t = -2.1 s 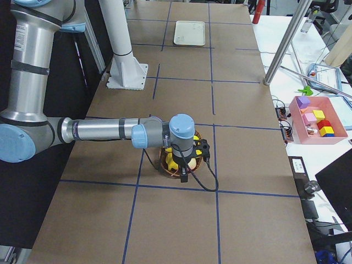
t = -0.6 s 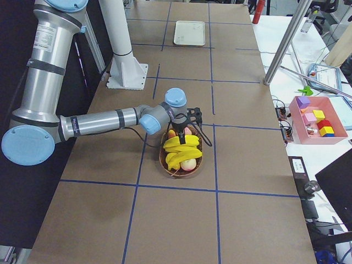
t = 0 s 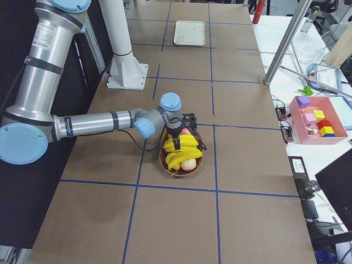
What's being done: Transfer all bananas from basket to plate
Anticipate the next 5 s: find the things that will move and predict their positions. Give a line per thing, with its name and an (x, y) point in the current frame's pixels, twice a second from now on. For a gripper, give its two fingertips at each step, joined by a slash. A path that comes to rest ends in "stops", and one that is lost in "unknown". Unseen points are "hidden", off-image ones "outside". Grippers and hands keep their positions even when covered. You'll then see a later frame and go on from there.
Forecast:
yellow banana: (183, 142) (183, 142) (183, 141) (191, 126) (198, 112) (204, 94) (207, 73) (206, 58) (205, 50) (203, 48) (202, 46)
robot's left gripper: outside/(191, 0) outside/(191, 1) outside/(191, 1) outside/(192, 0) outside outside (210, 5)/(210, 9) (208, 22)/(210, 24) (206, 31)/(210, 31) (204, 38)/(209, 37) (199, 43)/(204, 42)
robot's right gripper: (174, 134)/(177, 148) (174, 137)/(176, 147) (175, 139)/(176, 145) (181, 129)/(182, 135) (192, 112)/(194, 118) (196, 94)/(197, 100) (198, 72)/(199, 77) (195, 55)/(196, 60) (195, 47)/(195, 52) (192, 44)/(193, 49) (191, 43)/(192, 48)

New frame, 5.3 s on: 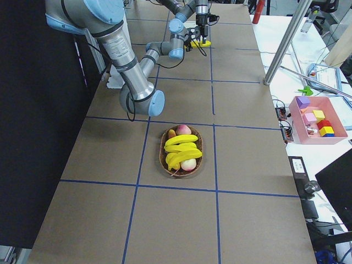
yellow banana: (201, 44) (200, 44) (200, 43) (200, 42) (201, 37) (202, 32) (201, 27) (196, 24) stops
robot's left gripper: (198, 44)/(203, 44) (199, 46)/(201, 46) (199, 46)/(201, 46) (200, 46)/(202, 46) (204, 42)/(206, 42) (203, 32)/(205, 33) (199, 24)/(201, 26) (196, 23)/(197, 25) (196, 20)/(198, 23) (199, 12)/(203, 15) (200, 10)/(204, 12)
robot's right gripper: (191, 43)/(191, 48) (191, 42)/(191, 47) (190, 39)/(191, 48) (190, 36)/(191, 49) (192, 48)/(192, 60) (191, 57)/(191, 68) (192, 68)/(194, 78) (193, 73)/(195, 84) (194, 73)/(196, 84) (194, 80)/(196, 91) (189, 105)/(195, 118)

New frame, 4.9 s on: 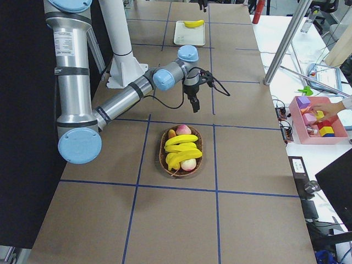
yellow banana: (184, 157) (184, 157) (184, 157) (184, 157) (185, 157) (185, 157) (188, 156) (194, 154) (199, 136) (205, 112) (210, 88)
robot's right gripper: (190, 99)/(195, 111) (181, 127)/(190, 140) (179, 144)/(187, 156) (172, 150)/(180, 162) (170, 157)/(179, 168) (171, 160)/(177, 167) (173, 160)/(177, 165) (179, 162)/(183, 166) (194, 141)/(199, 145) (200, 117)/(203, 122) (196, 89)/(198, 94)

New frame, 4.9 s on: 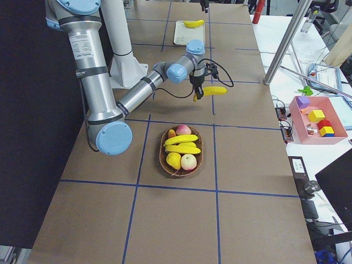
yellow banana: (210, 92) (210, 74) (209, 59) (208, 51) (206, 43) (205, 40) (205, 39) (205, 38) (205, 38) (204, 36) (203, 32)
robot's left gripper: (202, 11)/(205, 13) (204, 17)/(207, 17) (206, 24)/(208, 23) (206, 31)/(210, 29) (206, 37)/(210, 34) (203, 42)/(207, 39) (204, 44)/(206, 42) (204, 44)/(206, 43) (205, 44)/(206, 43) (205, 43)/(207, 43) (209, 37)/(211, 37)
robot's right gripper: (197, 95)/(199, 99) (196, 71)/(198, 76) (197, 58)/(198, 63) (197, 47)/(197, 52) (195, 41)/(195, 46) (193, 39)/(194, 44) (193, 38)/(194, 43) (193, 38)/(194, 43) (193, 34)/(194, 45) (196, 37)/(197, 50) (203, 55)/(203, 68)

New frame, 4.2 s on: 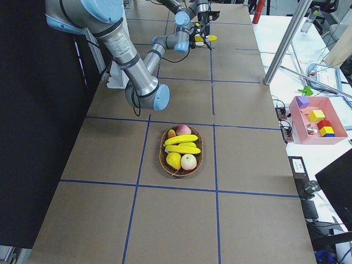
yellow banana: (205, 38) (204, 34) (203, 30) (201, 27) (198, 26) (195, 28) stops
robot's left gripper: (205, 44)/(206, 43) (207, 42)/(209, 41) (208, 34)/(210, 34) (201, 31)/(203, 31) (198, 28)/(200, 29) (198, 21)/(201, 23) (203, 16)/(207, 16) (207, 21)/(211, 22) (207, 24)/(210, 25) stops
robot's right gripper: (194, 33)/(195, 46) (199, 43)/(199, 56) (204, 63)/(205, 76) (204, 80)/(206, 91) (203, 82)/(206, 94) (204, 82)/(206, 94) (203, 92)/(207, 104) (191, 110)/(197, 122) (184, 119)/(188, 132) (179, 126)/(183, 137) (176, 130)/(180, 140)

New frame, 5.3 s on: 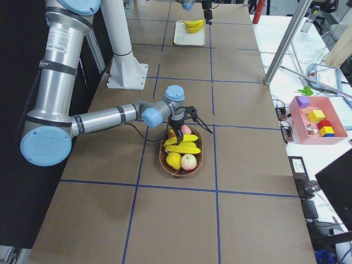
yellow banana: (181, 140) (181, 140) (183, 136) (188, 123) (193, 110) (197, 100) (200, 85) (204, 62) (204, 53) (203, 50) (203, 48)
robot's left gripper: (206, 24)/(209, 25) (207, 24)/(209, 25) (207, 24)/(209, 25) (206, 24)/(209, 25) (206, 26)/(208, 27) (206, 29)/(209, 29) (205, 38)/(209, 37) (204, 44)/(210, 42) (201, 48)/(207, 46) (199, 52)/(205, 50) (201, 54)/(203, 53)
robot's right gripper: (175, 131)/(179, 141) (175, 133)/(179, 142) (175, 136)/(178, 144) (177, 135)/(178, 140) (182, 119)/(183, 124) (194, 91)/(195, 96) (197, 68)/(197, 73) (197, 55)/(197, 60) (197, 51)/(197, 56) (196, 48)/(196, 52) (195, 46)/(195, 51)

